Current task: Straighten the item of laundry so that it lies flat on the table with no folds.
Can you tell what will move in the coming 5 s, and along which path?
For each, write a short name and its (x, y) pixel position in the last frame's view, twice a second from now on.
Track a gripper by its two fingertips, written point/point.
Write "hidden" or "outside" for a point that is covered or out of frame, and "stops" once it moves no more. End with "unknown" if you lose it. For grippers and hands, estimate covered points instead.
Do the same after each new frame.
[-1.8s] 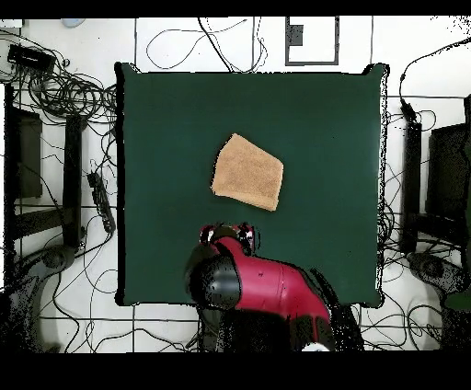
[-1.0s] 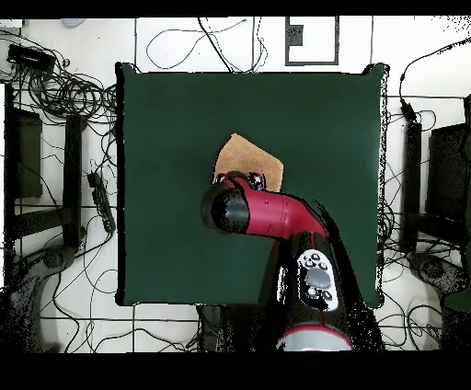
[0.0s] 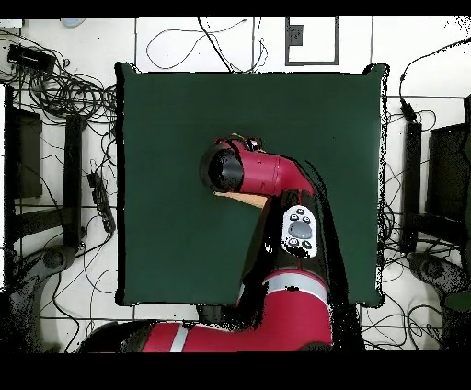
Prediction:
tan towel: (247, 173) (247, 173) (247, 173) (247, 173) (247, 173) (245, 172) (248, 170) (250, 166) stops
gripper: (238, 140)/(253, 140) (237, 144)/(251, 144) (236, 142)/(250, 143) (236, 141)/(242, 141) (237, 142)/(237, 142) (236, 142)/(236, 142) (242, 135)/(256, 137) (243, 131)/(256, 133) (245, 129)/(245, 129) (245, 128)/(245, 128) (242, 128)/(249, 129)

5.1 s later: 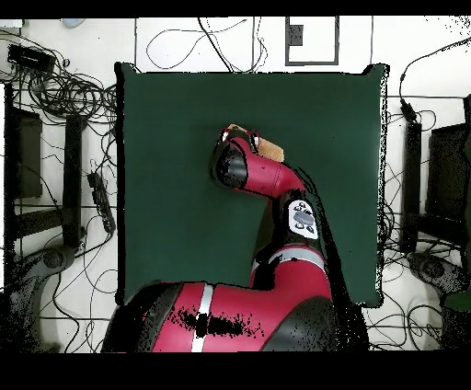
tan towel: (249, 162) (249, 162) (249, 163) (244, 169) (234, 181) (230, 185) (230, 185) (230, 185) (227, 190) (217, 192) (215, 178)
gripper: (242, 128)/(249, 129) (239, 127)/(252, 130) (239, 126)/(253, 129) (231, 131)/(245, 134) (215, 148)/(229, 150) (213, 151)/(226, 154) (219, 153)/(219, 153) (219, 153)/(219, 153) (213, 160)/(213, 160) (204, 183)/(204, 183) (208, 168)/(208, 168)

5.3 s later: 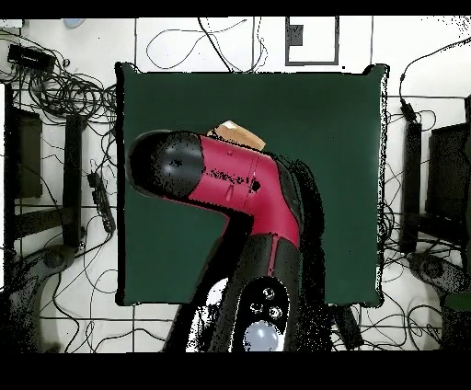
gripper: (204, 151)/(204, 151) (208, 141)/(208, 141) (228, 129)/(228, 129) (250, 118)/(250, 118) (244, 128)/(259, 132) (243, 129)/(257, 132) (244, 121)/(259, 124) (241, 127)/(255, 129) (240, 128)/(254, 131) (247, 127)/(261, 130) (256, 123)/(270, 126)

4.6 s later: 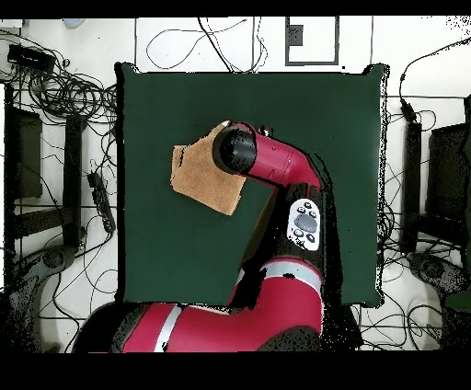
tan towel: (216, 168) (216, 168) (216, 168) (216, 168) (216, 168) (216, 168) (216, 168) (216, 168) (216, 168) (217, 167) (231, 157)
gripper: (249, 126)/(264, 129) (255, 124)/(269, 128) (248, 131)/(262, 134) (243, 134)/(257, 137) (239, 133)/(253, 136) (239, 133)/(253, 136) (241, 133)/(251, 136) (247, 133)/(247, 133) (247, 133)/(247, 133) (251, 133)/(251, 133) (277, 119)/(277, 119)

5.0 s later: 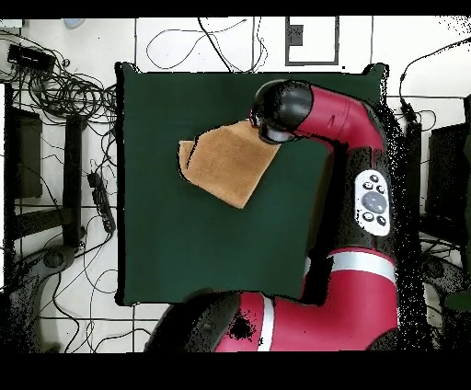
tan towel: (231, 157) (258, 128) (266, 112) stops
gripper: (278, 119)/(278, 119) (307, 75)/(307, 75) (318, 41)/(318, 41) (303, 38)/(322, 38) (296, 46)/(315, 46) (281, 55)/(300, 55) (271, 66)/(289, 65) (265, 81)/(282, 80) (253, 96)/(269, 94) (226, 106)/(243, 104) (213, 100)/(229, 100)

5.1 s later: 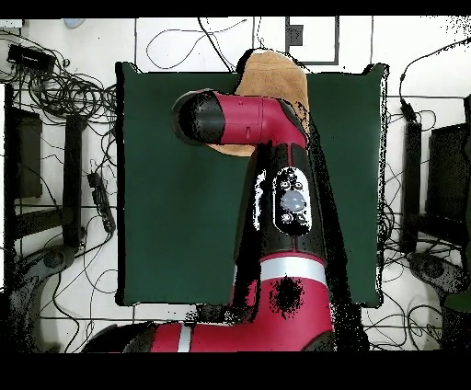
gripper: (213, 100)/(229, 100) (220, 102)/(236, 102) (224, 104)/(239, 105) (224, 101)/(239, 102) (221, 110)/(235, 111) (207, 133)/(222, 134) (203, 153)/(218, 153) (222, 145)/(235, 147) (225, 145)/(238, 147) (225, 145)/(238, 147) (232, 144)/(232, 144)

